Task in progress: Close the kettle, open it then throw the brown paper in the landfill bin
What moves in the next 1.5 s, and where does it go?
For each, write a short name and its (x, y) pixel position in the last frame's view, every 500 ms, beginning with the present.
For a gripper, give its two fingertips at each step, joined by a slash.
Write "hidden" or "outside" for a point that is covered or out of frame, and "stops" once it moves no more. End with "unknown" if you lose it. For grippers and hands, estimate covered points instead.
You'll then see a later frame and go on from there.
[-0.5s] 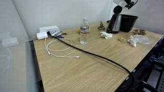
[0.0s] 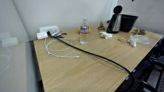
gripper: (133, 0)/outside outside outside outside

